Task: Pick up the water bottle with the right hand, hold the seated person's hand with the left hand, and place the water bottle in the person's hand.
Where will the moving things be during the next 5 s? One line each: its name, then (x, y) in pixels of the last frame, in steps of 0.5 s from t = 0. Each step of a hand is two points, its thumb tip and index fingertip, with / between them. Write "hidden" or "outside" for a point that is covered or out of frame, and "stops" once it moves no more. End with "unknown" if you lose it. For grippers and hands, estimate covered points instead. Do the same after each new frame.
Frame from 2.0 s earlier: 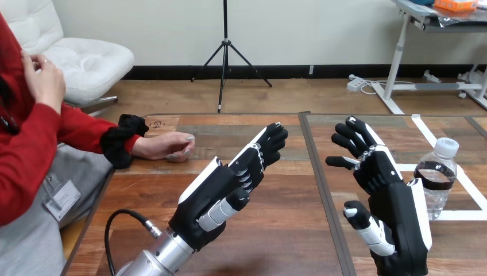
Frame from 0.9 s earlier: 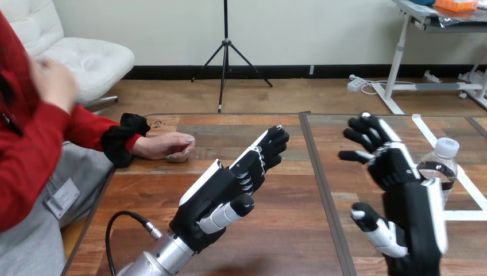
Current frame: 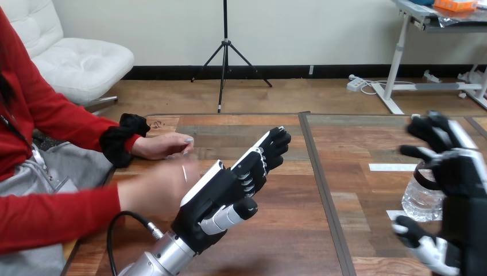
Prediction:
clear water bottle with white cap: (430, 181) (430, 181) (430, 181) (430, 181) (430, 181) (430, 181) (430, 181) (430, 181) (423, 179) (420, 178) (418, 178)
right robot hand: (396, 222)/(432, 114) (423, 226)/(472, 121) (442, 223)/(482, 137) (459, 217)/(484, 156) (476, 211)/(486, 175) (468, 202)/(486, 173) (456, 195)/(486, 168) (430, 186)/(479, 162) (410, 181)/(464, 158) (400, 179)/(454, 155) (392, 177)/(445, 153)
human hand on the left: (190, 163)/(202, 172) (193, 190)/(204, 200) (193, 196)/(204, 207) (192, 197)/(203, 208) (192, 197)/(203, 209) (195, 188)/(206, 199) (201, 181)/(211, 192) (190, 178)/(200, 188) (193, 181)/(203, 190) (195, 183)/(204, 192) (195, 185)/(203, 194)
human hand on the right: (192, 141)/(189, 149) (191, 140)/(188, 149) (168, 158)/(173, 163) (140, 182)/(154, 182) (111, 205)/(135, 200) (125, 189)/(143, 185) (156, 168)/(163, 167) (146, 175)/(154, 174) (162, 163)/(170, 162) (179, 153)/(183, 157) (195, 145)/(192, 155)

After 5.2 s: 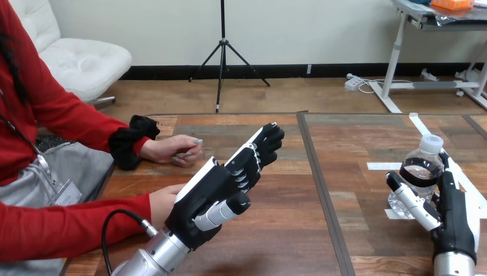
clear water bottle with white cap: (417, 178) (416, 178) (415, 179) (415, 179) (414, 179) (411, 180) (410, 181) (409, 181) (407, 175) (398, 155) (378, 140)
left robot hand: (246, 200)/(275, 124) (242, 199)/(270, 122) (238, 198)/(266, 120) (235, 199)/(263, 119) (232, 199)/(259, 118) (229, 198)/(254, 116) (227, 199)/(251, 118) (226, 199)/(249, 118) (227, 199)/(248, 118) (242, 218)/(255, 117) (255, 233)/(259, 110)
right robot hand: (389, 176)/(442, 152) (387, 177)/(440, 154) (386, 177)/(438, 158) (387, 177)/(433, 163) (390, 183)/(424, 165) (390, 184)/(414, 167) (390, 182)/(410, 168) (389, 180)/(408, 167) (388, 175)/(406, 161) (379, 160)/(397, 141) (359, 148)/(378, 124)

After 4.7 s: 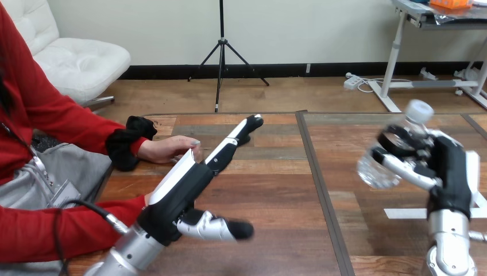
clear water bottle with white cap: (393, 146) (368, 135) (345, 137) (323, 139) (317, 139) (312, 139) (309, 137) (310, 130) (314, 113) (326, 103) (328, 100)
left robot hand: (252, 231)/(260, 117) (256, 234)/(259, 106) (247, 226)/(244, 104) (224, 216)/(219, 108) (203, 210)/(205, 111) (182, 203)/(190, 114) (164, 204)/(177, 121) (151, 216)/(166, 136) (145, 225)/(161, 149) (128, 226)/(151, 149) (116, 233)/(143, 156)
right robot hand: (374, 152)/(393, 132) (348, 145)/(369, 118) (324, 151)/(344, 120) (302, 155)/(320, 121) (297, 156)/(315, 121) (293, 157)/(310, 120) (290, 155)/(308, 117) (291, 149)/(310, 111) (291, 133)/(316, 93) (301, 124)/(327, 83) (302, 120)/(330, 81)
human hand on the left: (196, 184)/(198, 194) (199, 182)/(197, 196) (200, 183)/(198, 196) (199, 183)/(197, 196) (201, 183)/(198, 196) (202, 184)/(199, 197) (204, 184)/(201, 197) (207, 186)/(203, 199) (212, 191)/(206, 202) (215, 194)/(208, 204) (217, 196)/(210, 206)

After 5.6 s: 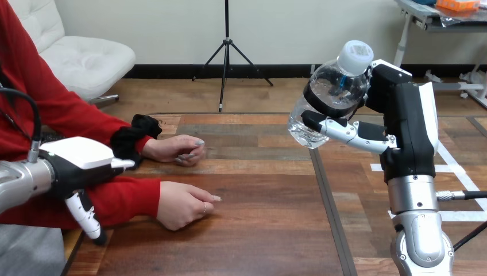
clear water bottle with white cap: (330, 96) (329, 95) (324, 99) (311, 118) (301, 137) (300, 139) (299, 138) (300, 137) (300, 137) (297, 137) (293, 138)
left robot hand: (103, 242)/(134, 164) (102, 246)/(131, 175) (115, 241)/(137, 172) (121, 235)/(141, 171) (124, 232)/(142, 170) (119, 231)/(143, 172) (122, 232)/(144, 173) (125, 231)/(143, 173) (129, 229)/(144, 173) (136, 224)/(149, 172) (142, 217)/(153, 170)
right robot hand: (303, 117)/(333, 78) (301, 116)/(332, 76) (298, 120)/(326, 80) (287, 138)/(312, 101) (280, 154)/(303, 119) (279, 156)/(301, 121) (279, 155)/(301, 120) (279, 155)/(301, 120) (279, 155)/(301, 120) (277, 155)/(299, 120) (272, 156)/(294, 121)

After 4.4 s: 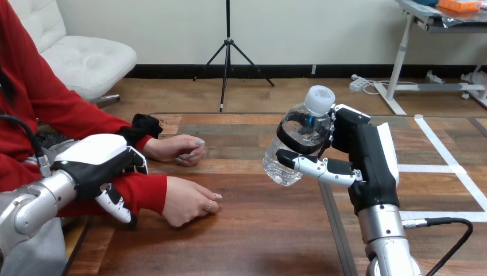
clear water bottle with white cap: (298, 137) (294, 138) (288, 139) (281, 139) (275, 140) (276, 140) (277, 139) (282, 138) (289, 136) (294, 135) (295, 135)
left robot hand: (135, 226)/(148, 172) (142, 217)/(153, 170) (145, 219)/(155, 172) (150, 221)/(160, 175) (153, 220)/(162, 174) (147, 225)/(157, 179) (142, 230)/(152, 184) (136, 237)/(143, 189) (137, 237)/(139, 190) (143, 233)/(142, 186) (145, 232)/(143, 183)
right robot hand: (278, 155)/(300, 120) (273, 156)/(295, 120) (268, 157)/(290, 121) (260, 156)/(282, 120) (256, 158)/(277, 122) (256, 157)/(278, 121) (257, 156)/(279, 121) (262, 155)/(284, 120) (268, 154)/(292, 118) (272, 153)/(297, 117) (273, 152)/(298, 117)
human hand on the left: (221, 196)/(218, 207) (221, 195)/(218, 207) (221, 197)/(219, 209) (221, 199)/(221, 211) (223, 197)/(222, 211) (223, 201)/(225, 212) (222, 204)/(228, 212) (217, 210)/(224, 214) (215, 210)/(221, 213) (213, 205)/(218, 208) (211, 195)/(217, 197)

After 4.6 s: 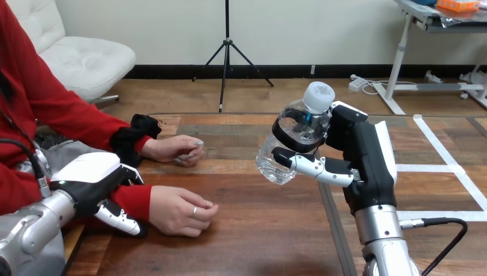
clear water bottle with white cap: (294, 135) (295, 135) (295, 135) (293, 136) (289, 137) (278, 142) (268, 147) (260, 149) (256, 147) (253, 145) (252, 143)
left robot hand: (145, 232)/(142, 185) (145, 232)/(143, 183) (145, 232)/(143, 180) (146, 231)/(146, 179) (149, 230)/(149, 178) (155, 227)/(154, 174) (162, 224)/(159, 171) (169, 219)/(166, 166) (176, 213)/(174, 159) (182, 207)/(182, 152) (185, 202)/(188, 148)
right robot hand: (273, 152)/(298, 117) (274, 152)/(298, 117) (274, 152)/(299, 117) (272, 153)/(297, 117) (269, 154)/(292, 119) (259, 159)/(280, 123) (248, 164)/(268, 128) (240, 167)/(260, 130) (237, 166)/(256, 129) (233, 165)/(253, 128) (230, 164)/(251, 127)
human hand on the left: (212, 204)/(218, 207) (211, 192)/(217, 194) (210, 180)/(216, 182) (211, 177)/(216, 180) (212, 175)/(217, 183) (215, 168)/(224, 191) (218, 161)/(230, 199) (222, 157)/(239, 204) (228, 156)/(251, 202) (233, 154)/(262, 199) (237, 149)/(263, 188)

